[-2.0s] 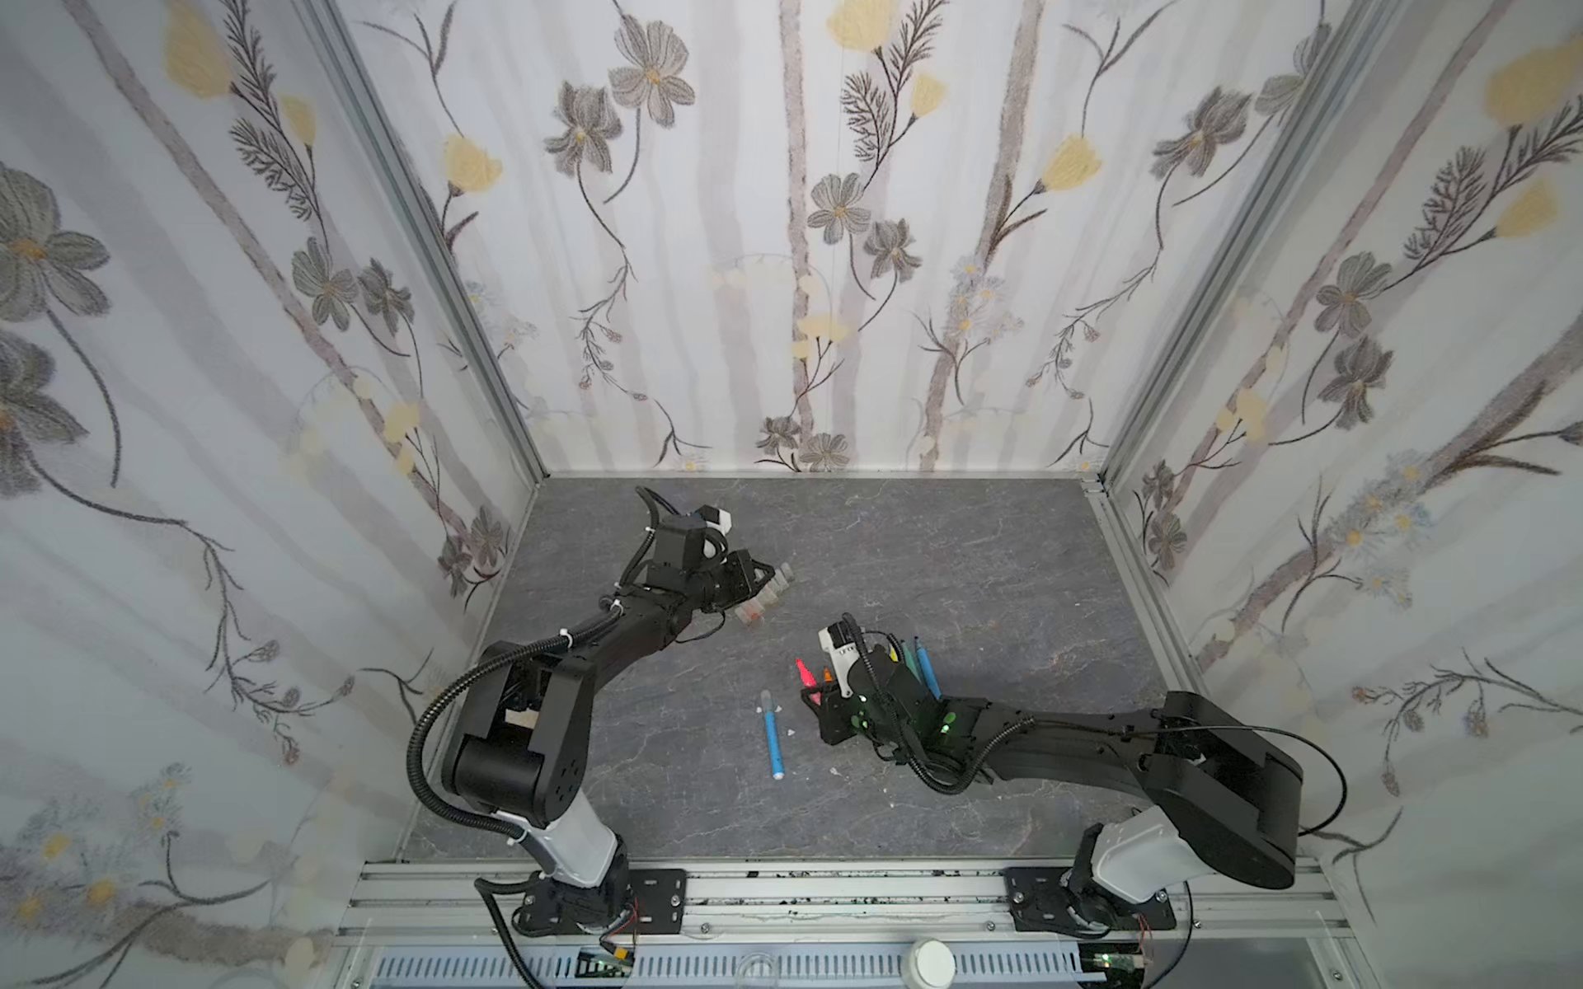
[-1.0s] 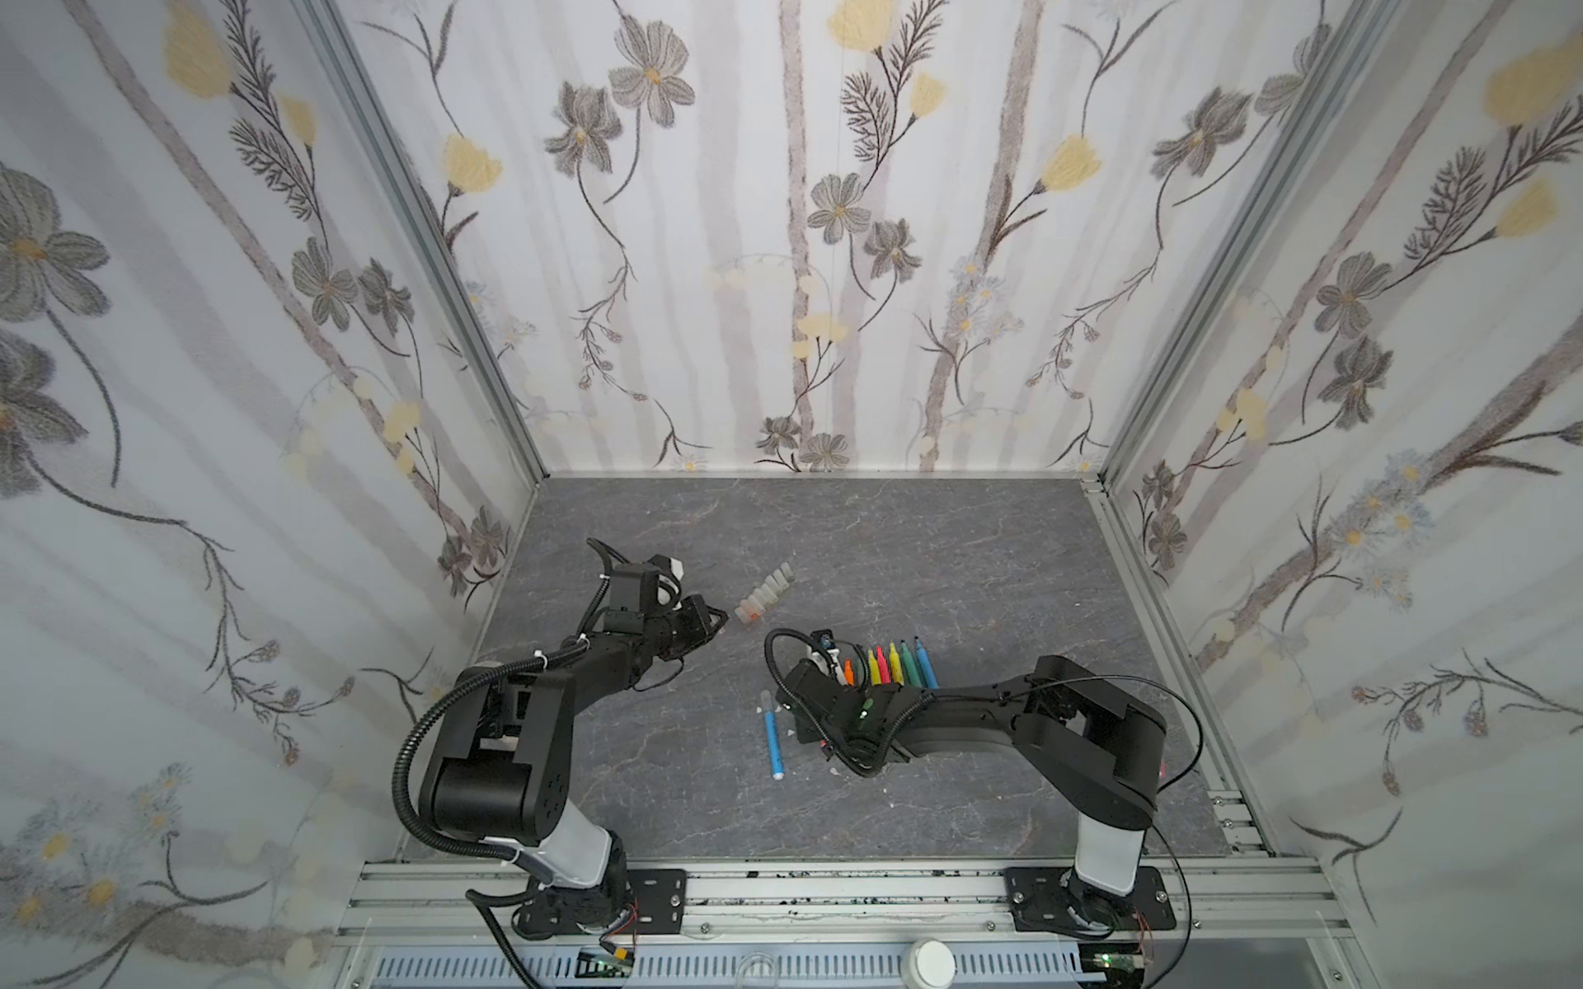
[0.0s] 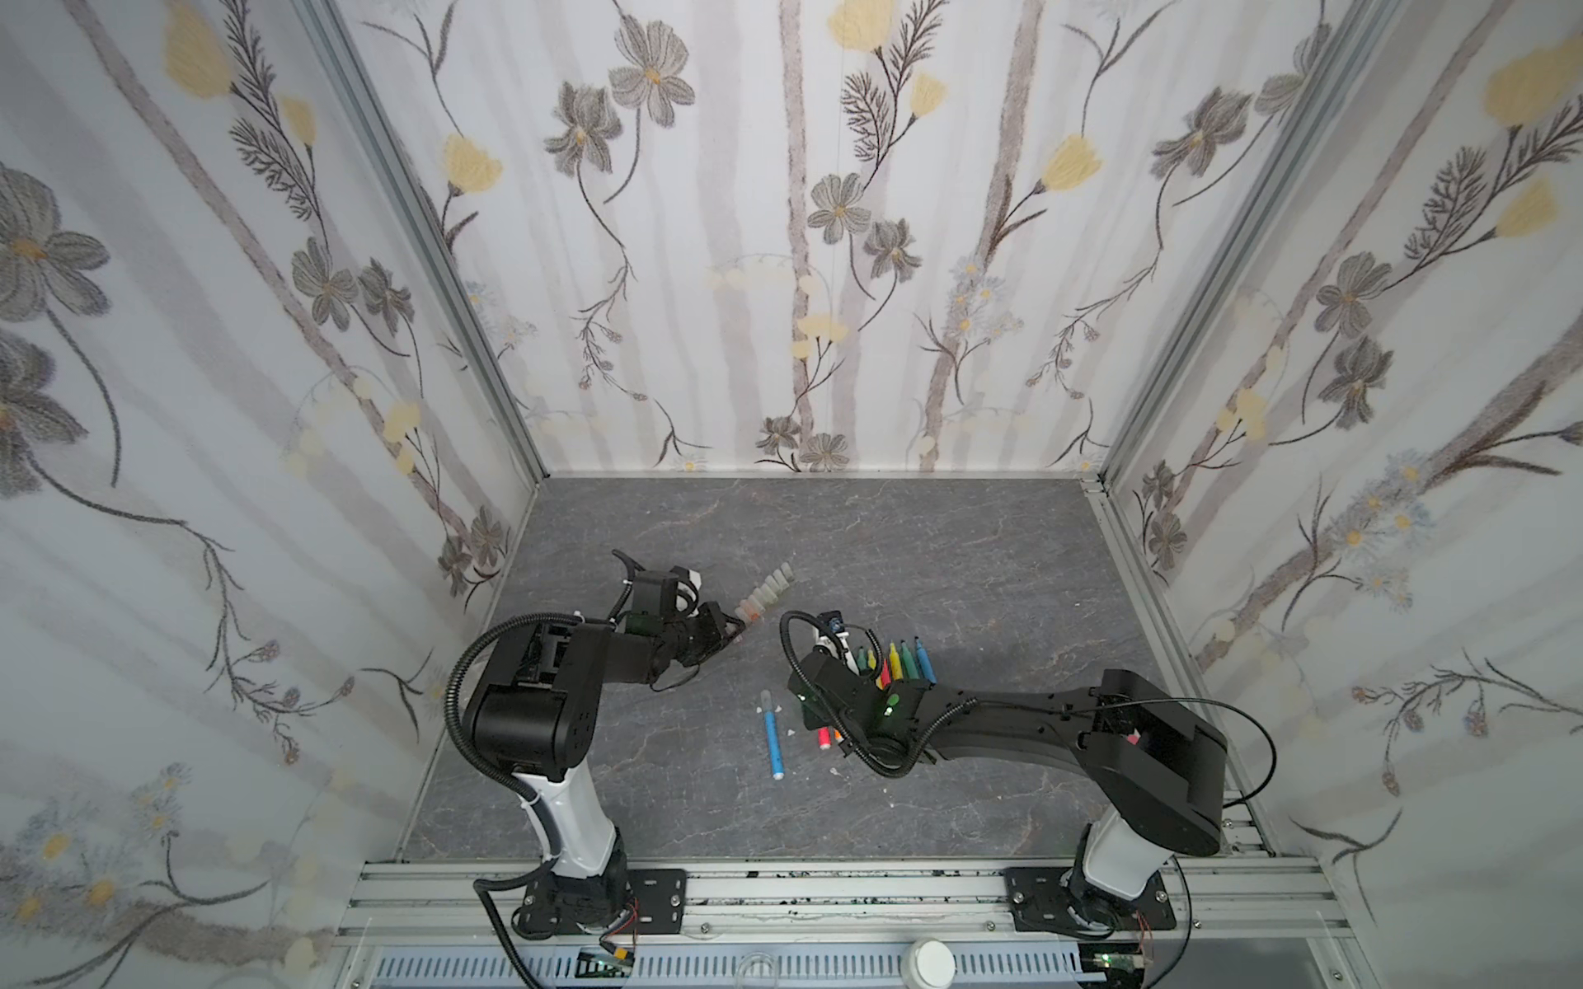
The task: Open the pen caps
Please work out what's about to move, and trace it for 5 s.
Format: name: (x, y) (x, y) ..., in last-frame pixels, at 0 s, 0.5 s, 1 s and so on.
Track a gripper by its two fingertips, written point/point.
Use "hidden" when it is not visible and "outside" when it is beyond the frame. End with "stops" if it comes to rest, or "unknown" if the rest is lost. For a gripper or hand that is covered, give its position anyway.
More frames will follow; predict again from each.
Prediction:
blue marker: (772, 739) (772, 739) (772, 739) (772, 739) (784, 734) (795, 712) (806, 680) (803, 673) (804, 665) stops
clear pen cap: (764, 702) hidden hidden hidden hidden hidden (791, 640) hidden hidden hidden hidden
left gripper: (742, 621)/(744, 628) (742, 618)/(742, 628) (744, 618)/(744, 628) (732, 603)/(735, 611) (734, 600)/(736, 609) (751, 603)/(756, 613) (779, 611)/(789, 621) (790, 614)/(800, 624) (799, 611)/(806, 621) (799, 596)/(806, 606) (799, 596)/(804, 606)
right gripper: (809, 702)/(826, 697) (769, 722)/(792, 717) (759, 732)/(782, 727) (762, 737)/(777, 732) (771, 732)/(785, 725) (781, 704)/(795, 697) (791, 660)/(806, 655) stops

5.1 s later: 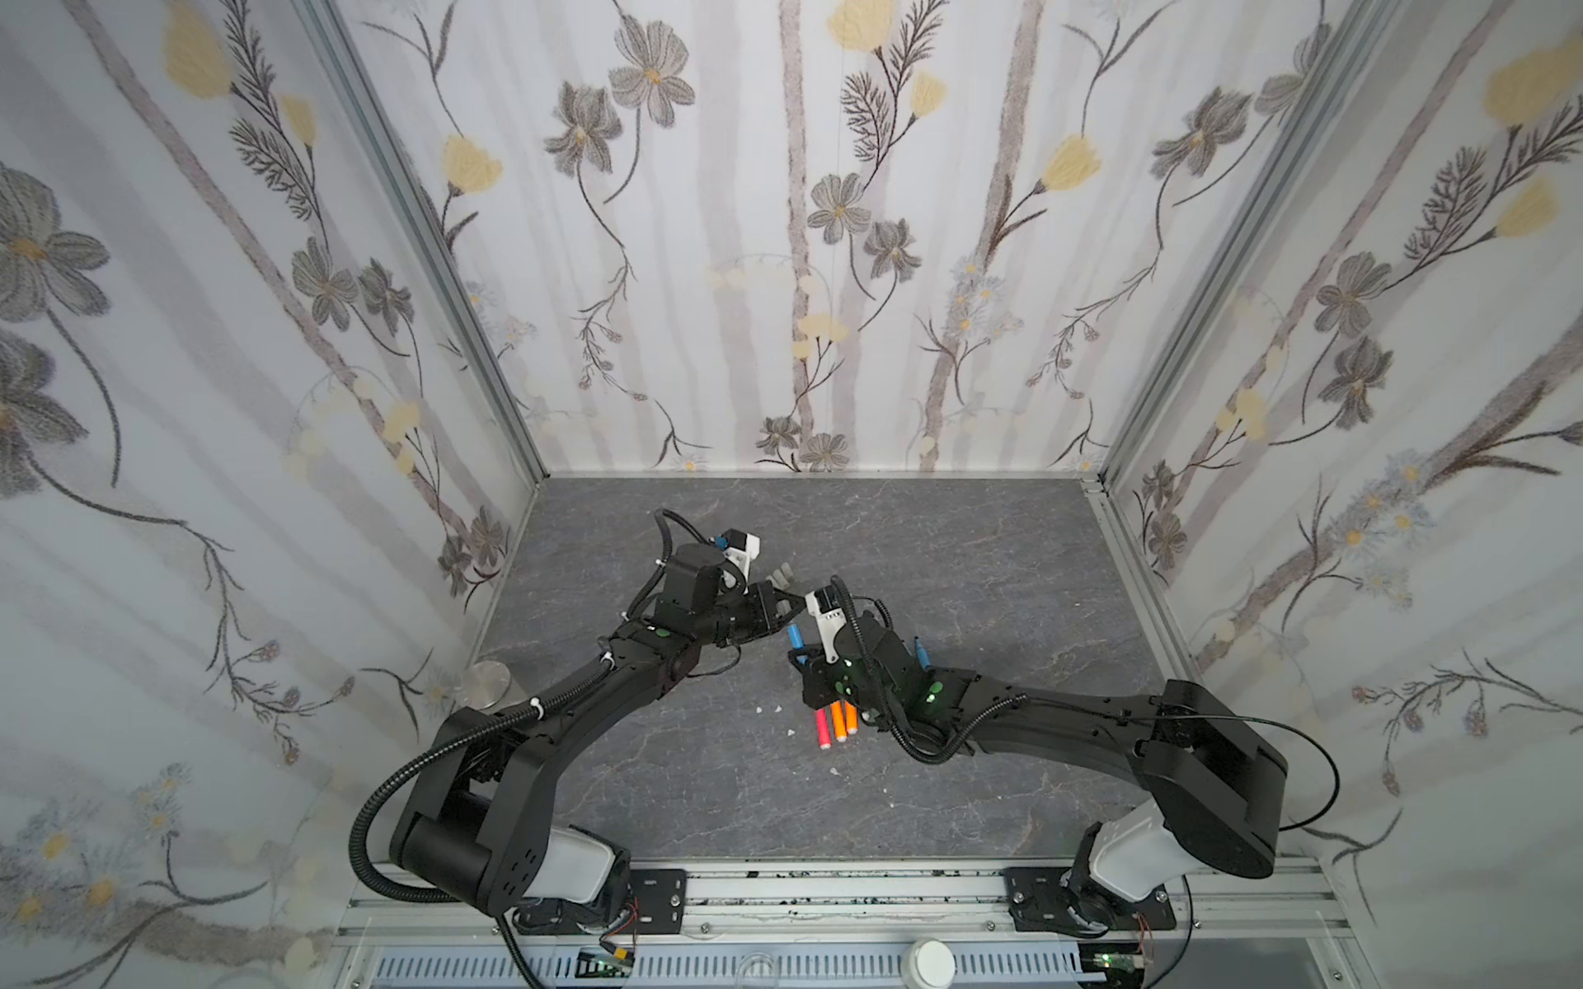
blue marker: (804, 658) (796, 665) (789, 702) hidden hidden hidden hidden (801, 715) stops
left gripper: (799, 596)/(804, 606) (779, 584)/(787, 591) (735, 569)/(740, 576) (726, 620)/(731, 627) (733, 633)/(735, 641) (727, 620)/(731, 629) (692, 594)/(703, 595) (658, 596)/(675, 588) (628, 608)/(665, 601) (609, 588)/(658, 581) (609, 591)/(658, 586)
right gripper: (791, 658)/(809, 653) (791, 675)/(806, 670) (782, 710)/(796, 702) (786, 725)/(800, 720) (791, 726)/(807, 721) (810, 715)/(828, 706) (904, 665)/(922, 639) (1007, 643)/(1024, 603) (1026, 658)/(1049, 613) (1024, 635)/(1046, 588) (1019, 640)/(1039, 591)

